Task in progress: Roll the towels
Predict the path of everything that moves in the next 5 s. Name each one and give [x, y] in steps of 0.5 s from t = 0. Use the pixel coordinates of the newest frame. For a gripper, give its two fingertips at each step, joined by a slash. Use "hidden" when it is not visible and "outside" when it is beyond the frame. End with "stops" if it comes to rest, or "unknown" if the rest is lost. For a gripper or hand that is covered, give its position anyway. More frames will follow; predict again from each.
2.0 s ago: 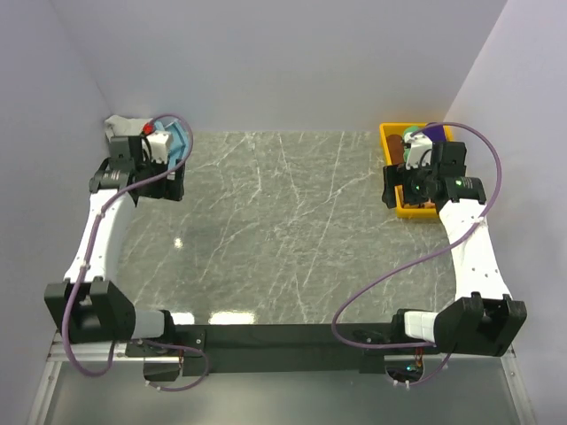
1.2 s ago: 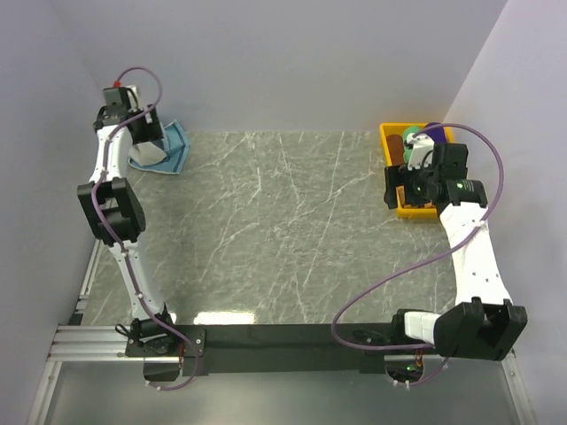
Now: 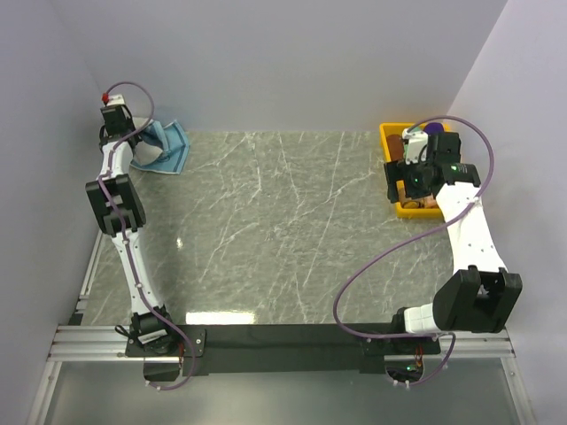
light grey towel: [135, 138] [121, 113] [196, 99] [280, 212] [282, 214] [282, 214] [281, 211] [273, 192] [269, 205] [272, 192] [273, 201]
robot's left gripper: [131, 138]/[131, 138] [113, 98]/[113, 98] [182, 82]/[189, 86] [233, 191]/[247, 208] [237, 223]/[251, 236] [238, 237]/[253, 243] [247, 240]/[251, 241] [214, 192]/[214, 192] [195, 196]/[195, 196] [203, 180]/[203, 180] [204, 209]/[206, 210]
robot's right gripper: [390, 196]/[419, 189] [390, 188]/[419, 181] [382, 180]/[409, 172] [362, 202]/[383, 194] [342, 212]/[354, 208] [328, 208]/[340, 207] [325, 212]/[325, 212] [349, 171]/[349, 171] [360, 181]/[360, 181] [356, 164]/[356, 164] [356, 195]/[356, 195]

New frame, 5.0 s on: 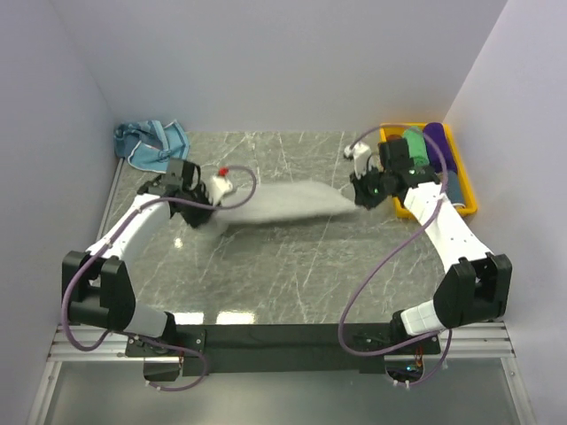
light grey towel: [273, 204] [285, 226] [289, 232] [283, 233] [272, 236] [263, 238] [263, 238] [264, 234] [270, 230] stops
robot's left gripper: [203, 216]/[207, 223] [197, 218]/[206, 226] [210, 235]/[215, 237] [217, 247]/[219, 247] [196, 219]/[196, 219] [172, 243]/[182, 245] [184, 221]/[188, 221] [195, 211]/[198, 212] [193, 197]/[203, 198] [188, 197]/[199, 198] [186, 199]/[199, 200]
robot's right gripper: [357, 202]/[358, 202] [357, 217]/[364, 212] [351, 215]/[356, 213] [347, 214]/[352, 212] [354, 223]/[358, 221] [351, 219]/[355, 216] [332, 209]/[335, 207] [340, 220]/[342, 219] [343, 201]/[351, 198] [340, 194]/[348, 192] [337, 197]/[343, 196]

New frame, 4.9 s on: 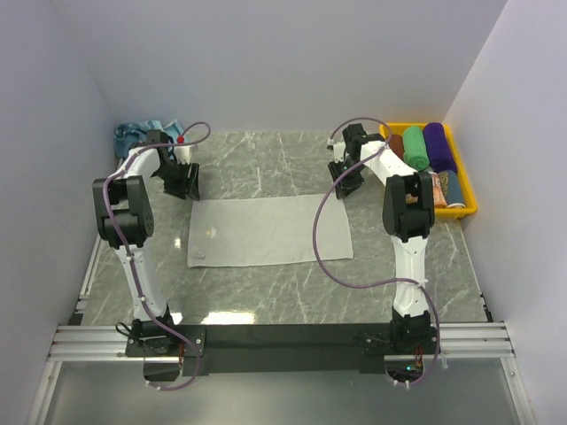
light grey towel: [270, 230] [270, 230] [270, 230] [273, 223] [276, 213] [279, 219] stops
robot's left gripper: [186, 198]/[200, 199] [188, 200]/[198, 201] [196, 202]/[197, 203] [199, 189]/[199, 189] [197, 190]/[197, 190] [194, 217]/[194, 217] [199, 229]/[200, 230] [198, 224]/[207, 229] [202, 231]/[209, 233] [204, 230]/[208, 231] [205, 225]/[208, 225]
robot's right gripper: [338, 197]/[344, 196] [337, 197]/[338, 196] [337, 196]/[337, 196] [346, 178]/[346, 178] [352, 181]/[352, 181] [356, 199]/[356, 199] [356, 210]/[356, 210] stops

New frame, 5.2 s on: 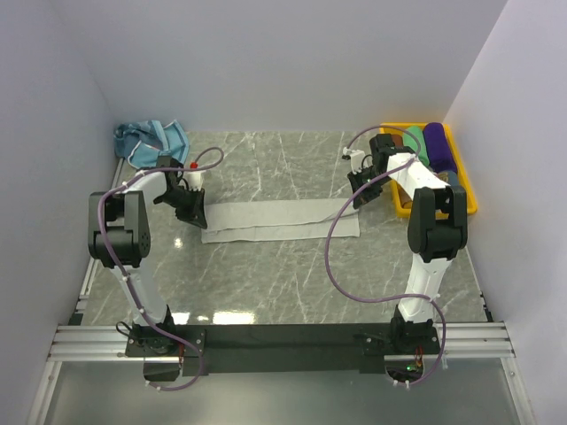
robot's left gripper: [207, 227]/[207, 227] [204, 226]/[204, 226] [203, 238]/[203, 238] [203, 236]/[203, 236] [200, 232]/[204, 232] [217, 214]/[217, 214] [213, 215]/[214, 215] [206, 205]/[216, 204] [202, 204]/[212, 204] [199, 199]/[210, 199] [198, 200]/[209, 199]
robot's right gripper: [355, 207]/[355, 207] [357, 205]/[357, 205] [360, 217]/[360, 217] [358, 218]/[359, 218] [359, 210]/[366, 207] [347, 215]/[349, 215] [350, 206]/[351, 206] [354, 197]/[365, 195] [353, 210]/[364, 210] [349, 216]/[349, 216] [374, 202]/[374, 202]

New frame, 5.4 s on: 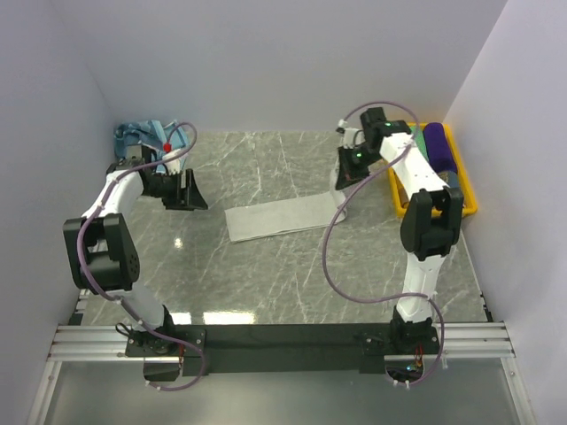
light grey towel: [291, 215] [279, 216] [274, 217] [269, 217] [267, 218] [264, 218] [262, 219] [263, 218] [264, 215] [265, 211] [266, 207]
robot's left gripper: [194, 208]/[207, 206] [200, 226]/[208, 221] [221, 228]/[227, 225] [225, 230]/[229, 228] [225, 230]/[229, 229] [226, 231]/[229, 229] [210, 230]/[215, 228] [244, 229]/[248, 228] [242, 208]/[246, 207] [233, 218]/[239, 217] [239, 206]/[245, 205]
robot's right gripper: [337, 189]/[337, 189] [293, 195]/[293, 195] [275, 204]/[275, 204] [254, 211]/[254, 211] [245, 211]/[245, 211] [237, 215]/[237, 215] [251, 202]/[258, 201] [292, 193]/[294, 193] [293, 236]/[295, 236] [289, 210]/[294, 210] [287, 230]/[292, 230]

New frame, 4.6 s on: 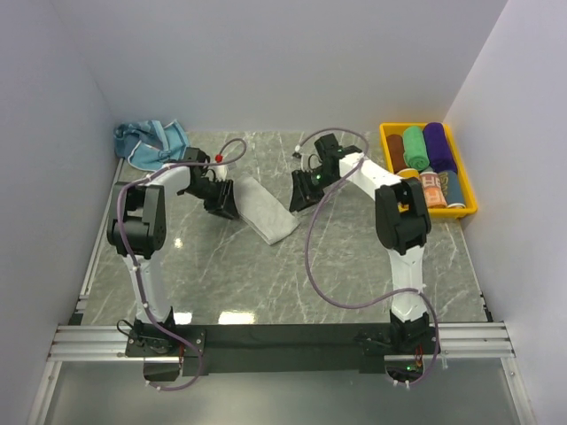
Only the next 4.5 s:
light grey towel: [265, 210] [266, 209] [267, 215] [268, 220] [268, 221] [269, 222] [271, 219] stops
robot's left gripper: [233, 218]/[239, 217] [242, 200]/[248, 199] [223, 201]/[234, 209] [258, 242]/[259, 260] [261, 246]/[260, 256] [264, 259]/[264, 259] [266, 237]/[266, 237] [265, 230]/[265, 230] [266, 226]/[266, 226] [257, 226]/[259, 229]
robot's right gripper: [290, 211]/[296, 211] [284, 240]/[288, 240] [295, 224]/[302, 225] [263, 226]/[268, 226] [265, 234]/[268, 234] [271, 226]/[276, 226] [284, 202]/[290, 202] [288, 211]/[296, 212] [282, 223]/[290, 224] [287, 224]/[287, 224]

